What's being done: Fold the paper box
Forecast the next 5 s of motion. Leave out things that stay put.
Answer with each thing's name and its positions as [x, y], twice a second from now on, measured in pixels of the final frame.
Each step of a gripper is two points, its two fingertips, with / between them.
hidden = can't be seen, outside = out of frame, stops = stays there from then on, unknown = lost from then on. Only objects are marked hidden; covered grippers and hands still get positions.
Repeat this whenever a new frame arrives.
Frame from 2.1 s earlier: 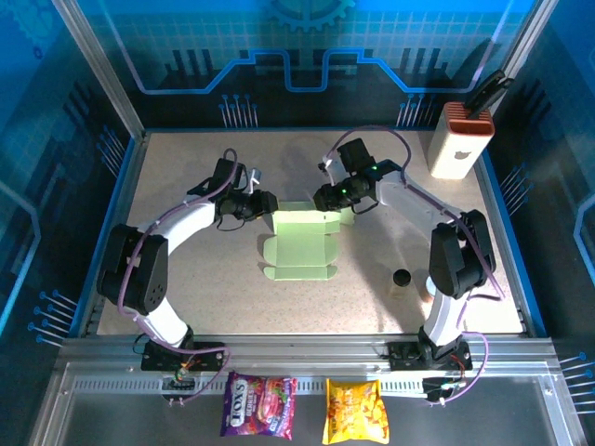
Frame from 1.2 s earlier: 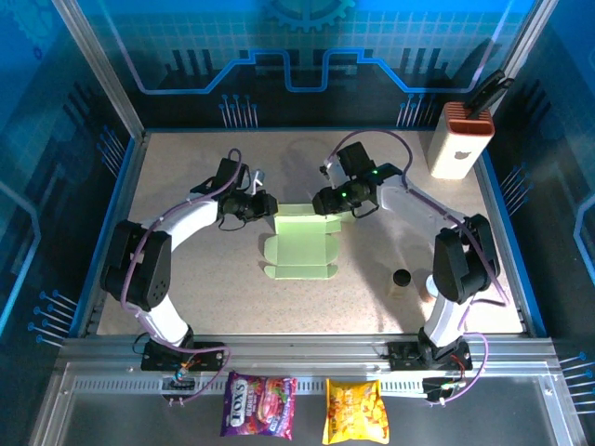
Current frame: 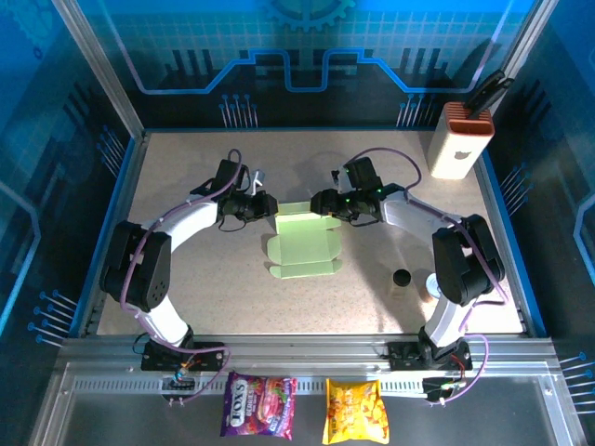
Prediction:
robot's right gripper: [312, 208]/[326, 212] [314, 208]/[321, 212] [316, 207]/[318, 209] [316, 206]/[317, 207] [333, 200]/[340, 207] [340, 217]/[348, 224] [334, 218]/[341, 224] [324, 218]/[329, 222] stops

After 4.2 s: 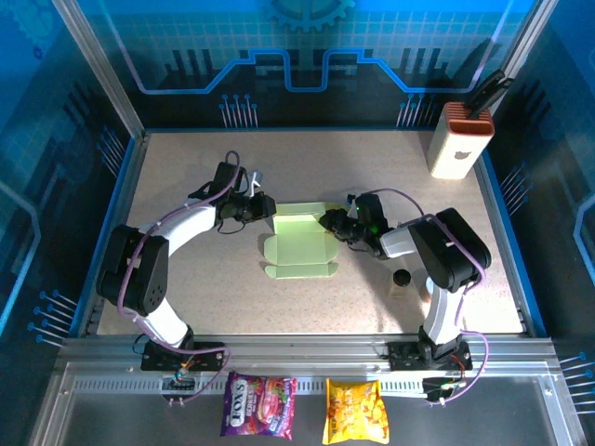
robot's right gripper: [319, 220]/[324, 224] [320, 221]/[324, 225] [321, 219]/[324, 222] [318, 220]/[320, 223] [317, 222]/[320, 225] [318, 225]/[318, 225] [317, 225]/[318, 225] [324, 232]/[324, 232] [344, 221]/[347, 222] [338, 218]/[351, 216] [333, 212]/[348, 210]

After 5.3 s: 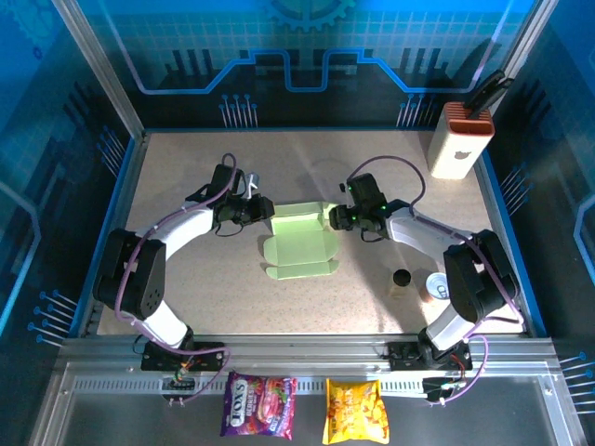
light green paper box: [301, 238] [301, 236] [300, 239] [298, 242] [297, 240] [296, 240] [295, 239] [294, 238] [293, 240] [286, 242] [281, 242]
robot's left gripper: [269, 214]/[274, 212] [268, 214]/[274, 213] [268, 216]/[273, 214] [256, 218]/[268, 214] [279, 230]/[285, 229] [321, 252]/[322, 251] [325, 252]/[325, 252] [325, 252]/[325, 252] [325, 251]/[326, 251] [301, 238]/[309, 237] [251, 193]/[266, 189]
robot's right gripper: [335, 218]/[348, 216] [337, 219]/[338, 219] [335, 222]/[336, 222] [331, 219]/[332, 219] [331, 218]/[332, 217] [330, 219]/[331, 219] [330, 220]/[331, 220] [329, 220]/[330, 220] [321, 224]/[322, 224] stops

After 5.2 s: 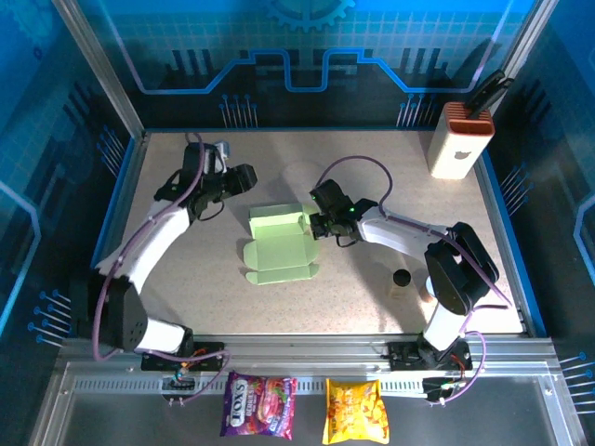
light green paper box: [281, 242] [290, 246] [300, 250] [313, 256] stops
robot's left gripper: [237, 182]/[254, 176] [260, 207]/[273, 201] [274, 227]/[286, 220] [286, 232]/[297, 226] [287, 234]/[296, 229] [287, 233]/[295, 228] [288, 233]/[295, 228] [289, 232]/[296, 229] [289, 234]/[296, 229] [284, 224]/[295, 218] [290, 220]/[298, 215]
robot's right gripper: [320, 224]/[321, 224] [321, 216]/[322, 216] [318, 216]/[319, 215] [314, 218]/[315, 218] [312, 219]/[313, 219] [309, 218]/[310, 218] [309, 220]/[310, 220] [310, 228]/[310, 228] stops

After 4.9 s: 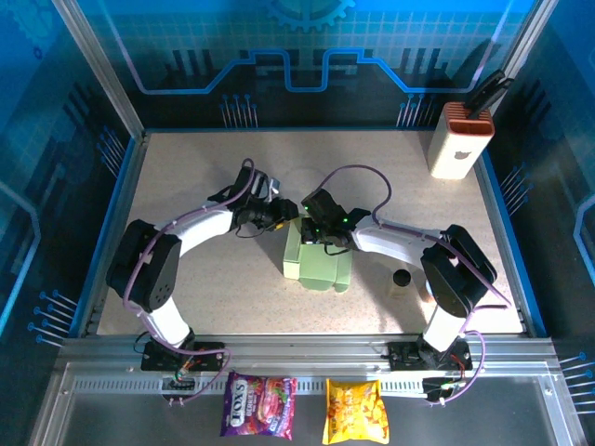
light green paper box: [316, 254] [313, 254] [315, 253] [315, 253] [316, 254] [318, 257] [314, 259] [307, 261] [300, 262] [297, 264] [296, 266]
robot's left gripper: [289, 221]/[298, 216] [289, 219]/[297, 215] [289, 220]/[298, 215] [290, 220]/[298, 216] [290, 221]/[298, 217] [293, 223]/[301, 219] [295, 226]/[302, 222] [294, 227]/[302, 223] [285, 226]/[296, 221] [280, 228]/[289, 224] [278, 233]/[288, 230]
robot's right gripper: [309, 231]/[310, 231] [300, 233]/[310, 231] [320, 220]/[331, 215] [314, 231]/[321, 225] [311, 230]/[316, 223] [306, 230]/[310, 222] [301, 235]/[304, 229] [302, 240]/[302, 239] [297, 235]/[298, 234] [297, 234]/[298, 233] [294, 242]/[299, 238]

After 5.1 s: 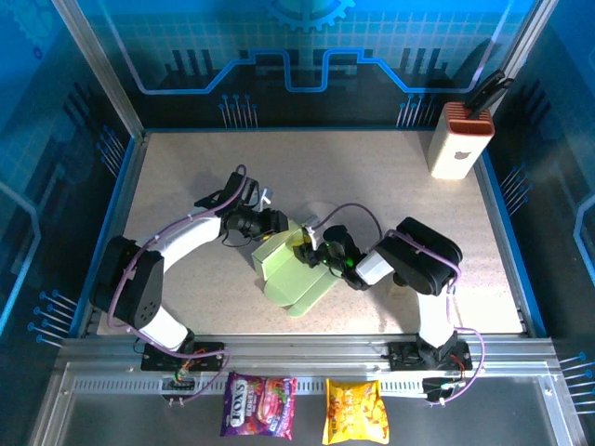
light green paper box: [296, 267] [295, 269] [295, 269] [295, 269] [298, 269] [300, 269] [293, 254] [293, 235] [294, 233] stops
robot's left gripper: [278, 233]/[288, 229] [282, 215]/[303, 213] [286, 226]/[311, 231] [288, 231]/[308, 237] [290, 233]/[305, 239] [291, 232]/[303, 237] [273, 221]/[285, 223] [262, 211]/[272, 207] [265, 211]/[275, 207] [266, 211]/[275, 206] [249, 205]/[268, 200]
robot's right gripper: [295, 244]/[302, 238] [306, 244]/[319, 234] [341, 226]/[359, 220] [346, 231]/[365, 225] [347, 232]/[366, 226] [347, 233]/[366, 227] [338, 237]/[356, 230] [330, 241]/[343, 239] [322, 240]/[327, 240] [323, 241]/[324, 241] [330, 233]/[330, 233]

